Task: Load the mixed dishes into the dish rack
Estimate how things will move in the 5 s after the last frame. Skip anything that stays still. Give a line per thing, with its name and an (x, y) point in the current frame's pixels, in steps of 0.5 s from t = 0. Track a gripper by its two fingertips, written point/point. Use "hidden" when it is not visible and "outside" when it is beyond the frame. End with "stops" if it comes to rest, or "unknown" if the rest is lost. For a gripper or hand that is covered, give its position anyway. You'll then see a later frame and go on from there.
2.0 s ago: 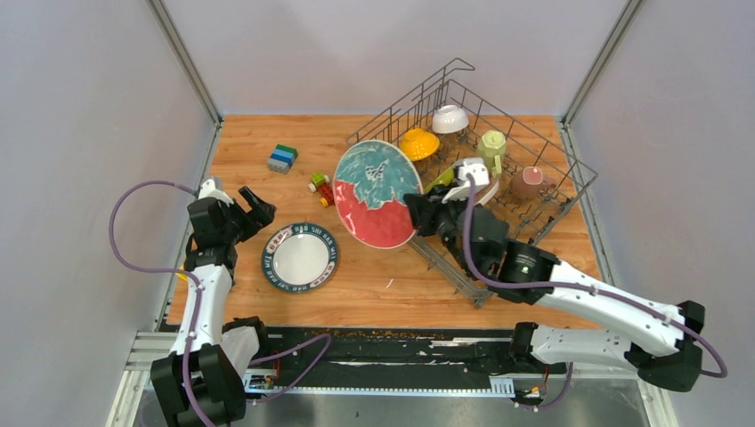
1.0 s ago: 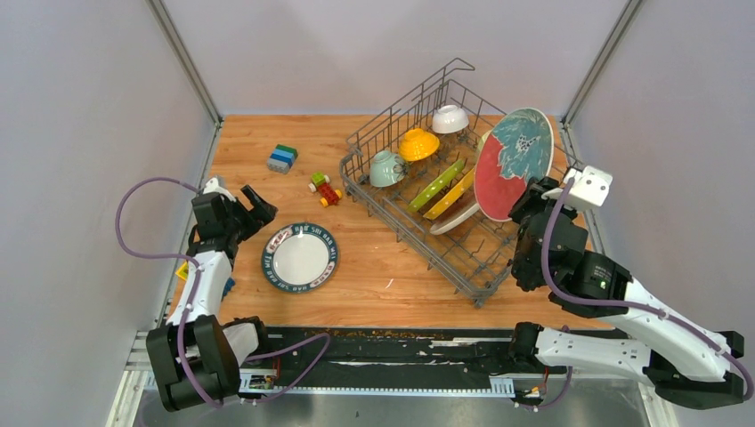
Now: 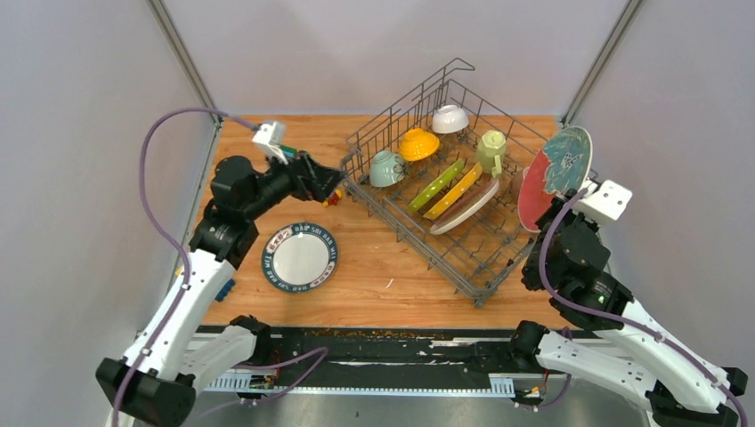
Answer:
red and teal floral plate: (556, 179) (552, 179) (510, 169) (455, 178) (409, 185) (411, 184) (418, 181) (422, 180) (416, 179) (403, 177) (403, 164)
robot's left gripper: (322, 165)/(347, 172) (443, 214)/(461, 248) (443, 195)/(465, 229) (441, 211)/(459, 253) (422, 199)/(447, 227) (412, 198)/(425, 209) (413, 195)/(421, 203) (418, 197)/(419, 198) (416, 199)/(418, 202) (403, 198)/(405, 201) (392, 188)/(395, 192)
robot's right gripper: (570, 194)/(574, 196) (568, 197)/(572, 199) (534, 188)/(537, 189) (481, 186)/(484, 187) (436, 196)/(440, 197) (438, 195)/(441, 196) (443, 194)/(446, 195) (445, 192)/(449, 193) (437, 189)/(447, 193) (440, 186)/(452, 191) (465, 182)/(486, 193)

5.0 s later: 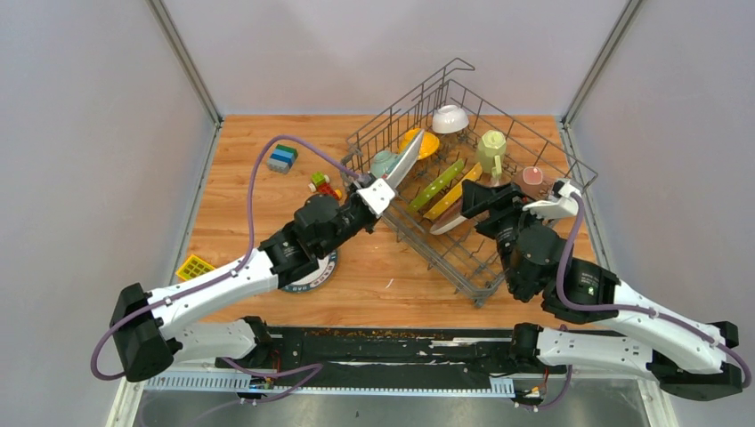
red and teal floral plate: (401, 164) (442, 170) (463, 176) (482, 189) (490, 206) (486, 213) (486, 218) (491, 223) stops
robot's left gripper: (392, 188)/(395, 192) (427, 186)/(430, 190) (453, 206)/(455, 209) (467, 199)/(469, 204) (481, 219)/(482, 223) (476, 230)/(479, 233) (484, 223)/(489, 229) (498, 218)/(507, 231) (461, 192)/(480, 222) (334, 175)/(368, 189) (250, 227)/(279, 211)
robot's right gripper: (466, 182)/(487, 193) (516, 182)/(545, 204) (573, 185)/(600, 214) (559, 185)/(593, 212) (560, 184)/(592, 211) (554, 181)/(587, 208) (545, 180)/(579, 206) (546, 179)/(579, 205) (524, 171)/(561, 194) (401, 185)/(446, 181) (316, 242)/(346, 224)

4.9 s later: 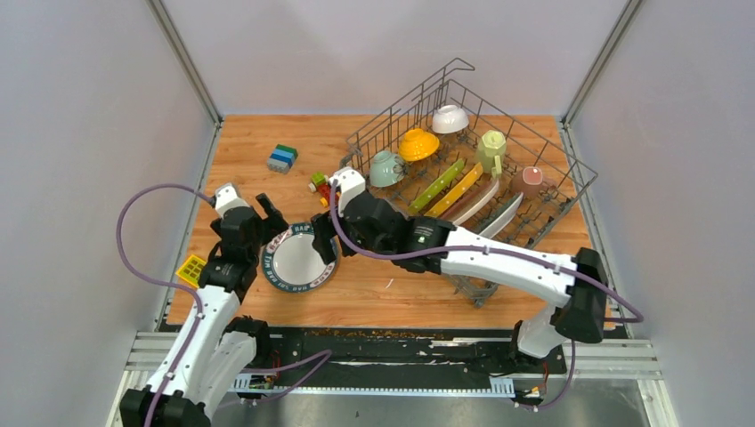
white plate with dark green lettered rim: (300, 257) (300, 256) (301, 255) (302, 254) (303, 250) (308, 247) (316, 241) (325, 209) (357, 185) (378, 172) (387, 172)
robot's left gripper: (250, 228)/(278, 212) (252, 253)/(275, 231) (255, 260)/(275, 238) (264, 249)/(273, 239) (269, 247)/(277, 239) (280, 246)/(284, 242) (279, 233)/(294, 222) (256, 185)/(282, 184) (341, 190)/(371, 219) (386, 197)/(404, 224) (396, 192)/(399, 196)
robot's right gripper: (315, 243)/(346, 225) (316, 261)/(341, 251) (321, 258)/(343, 253) (329, 256)/(338, 254) (334, 250)/(338, 250) (323, 235)/(327, 235) (339, 229)/(341, 229) (355, 203)/(357, 203) (392, 178)/(393, 178) (407, 173)/(409, 174) (415, 175)/(417, 175)

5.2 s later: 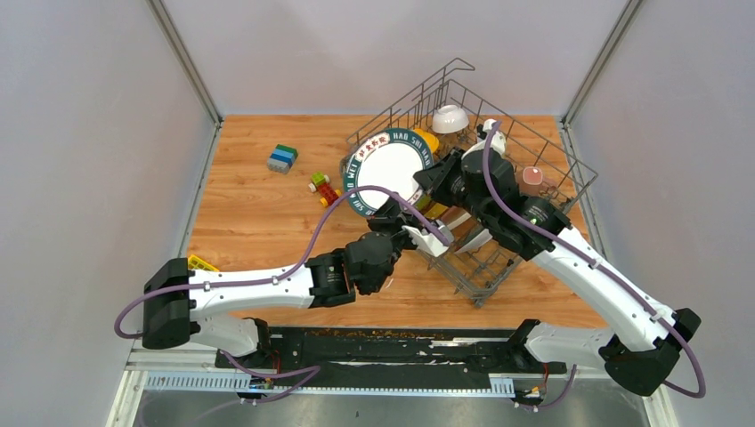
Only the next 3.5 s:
white plate with dark green lettered rim: (389, 172) (379, 154) (428, 173) (486, 213) (506, 229) (508, 238) (514, 239) (514, 242)
robot's left gripper: (398, 196)/(398, 196) (389, 178)/(389, 178) (426, 192)/(426, 192) (485, 226)/(485, 226) (509, 236)/(509, 236) (515, 245)/(515, 245) (517, 238)/(526, 246) (517, 228)/(537, 255)
robot's right gripper: (416, 176)/(419, 177) (445, 164)/(473, 173) (516, 143)/(554, 165) (580, 151)/(618, 181) (595, 154)/(634, 187) (585, 153)/(625, 184) stops

